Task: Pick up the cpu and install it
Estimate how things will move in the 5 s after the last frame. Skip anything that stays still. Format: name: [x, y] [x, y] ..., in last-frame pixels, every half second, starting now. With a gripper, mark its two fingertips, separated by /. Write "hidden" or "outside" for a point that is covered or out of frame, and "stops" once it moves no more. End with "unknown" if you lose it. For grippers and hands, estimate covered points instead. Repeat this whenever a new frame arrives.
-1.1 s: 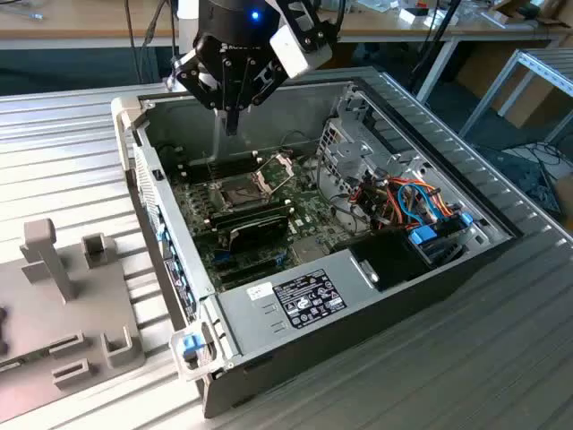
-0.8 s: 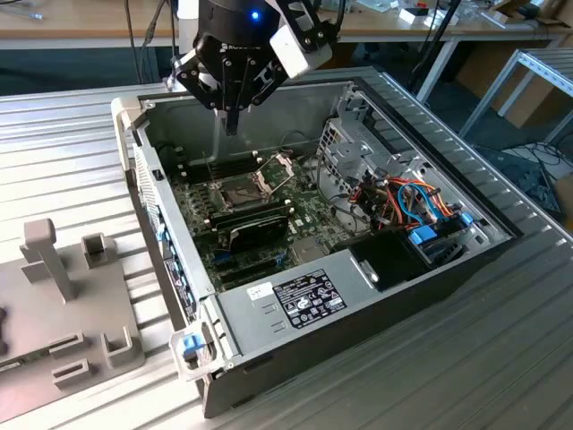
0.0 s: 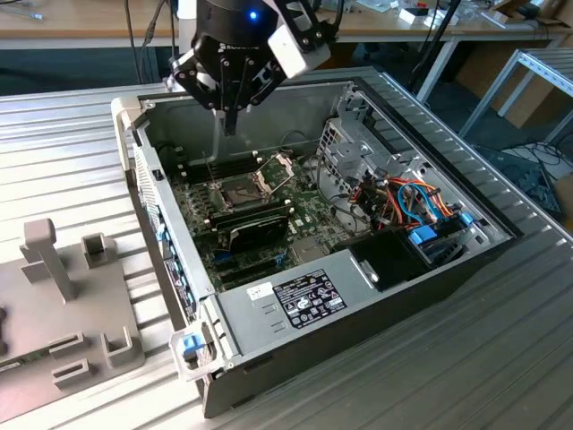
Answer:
gripper: [226, 131]/[226, 131] [224, 131]/[224, 131] [222, 131]/[222, 131] [216, 132]/[215, 132] [213, 132]/[213, 132] [210, 133]/[210, 133] [208, 133]/[208, 133] [207, 133]/[206, 133] [205, 134]/[205, 134] stops

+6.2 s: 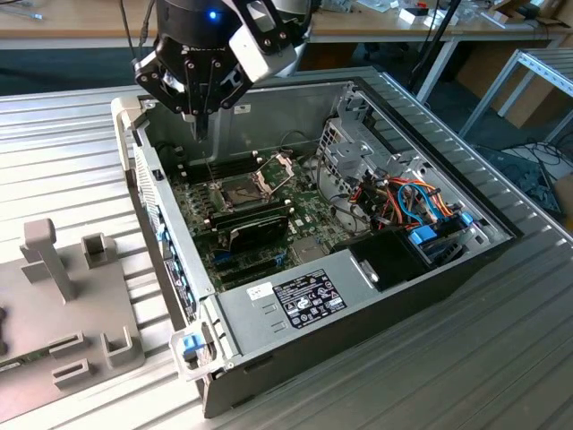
gripper: [198, 135]/[198, 135] [195, 135]/[195, 135] [192, 136]/[191, 136] [189, 136]/[189, 136] [187, 136]/[187, 136] [185, 137]/[184, 137] [181, 137]/[180, 137] [177, 138]/[176, 138] [174, 138]/[173, 138] stops

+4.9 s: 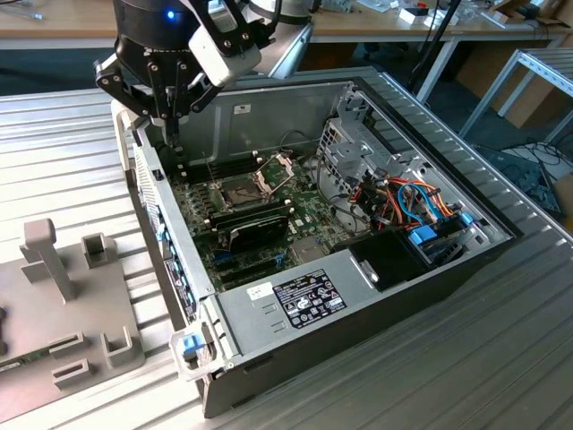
gripper: [170, 139]/[170, 139] [169, 139]/[169, 139] [168, 139]/[168, 139] [166, 139]/[166, 139] [165, 140]/[164, 140] [163, 140]/[162, 140] [161, 140]/[160, 140] [158, 140]/[158, 141] [156, 141]/[155, 141] [153, 141]/[152, 141] [149, 142]/[149, 142]

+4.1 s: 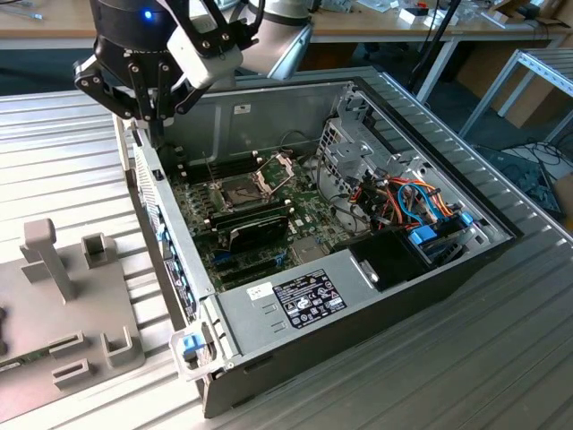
gripper: [155, 141]/[155, 141] [152, 141]/[151, 141] [149, 142]/[148, 142] [146, 142]/[145, 142] [143, 143]/[142, 143] [139, 143]/[138, 143] [134, 144]/[134, 144] [132, 144]/[131, 145] [128, 145]/[128, 145] [124, 146]/[123, 146] [120, 146]/[119, 146]

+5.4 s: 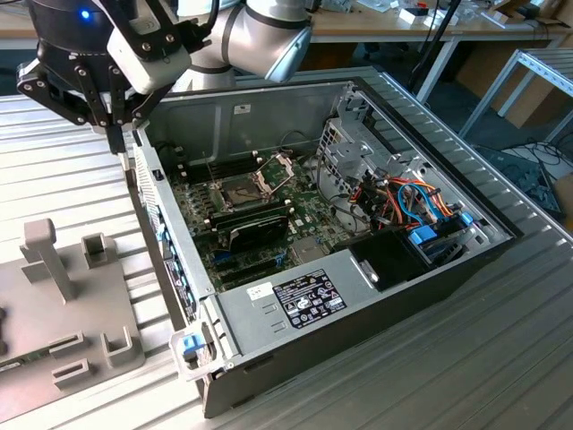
gripper: [116, 147]/[115, 147] [109, 148]/[109, 148] [104, 149]/[104, 149] [98, 149]/[98, 150] [93, 150]/[93, 150] [87, 151]/[86, 151] [81, 152]/[81, 152] [74, 153]/[73, 153] [66, 154]/[65, 154] [55, 156]/[54, 156] [40, 158]/[40, 158]

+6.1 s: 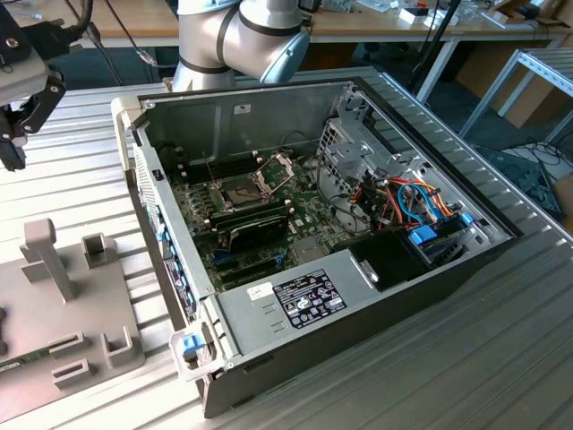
gripper: [13, 163]/[12, 163] outside outside outside outside outside outside outside outside stops

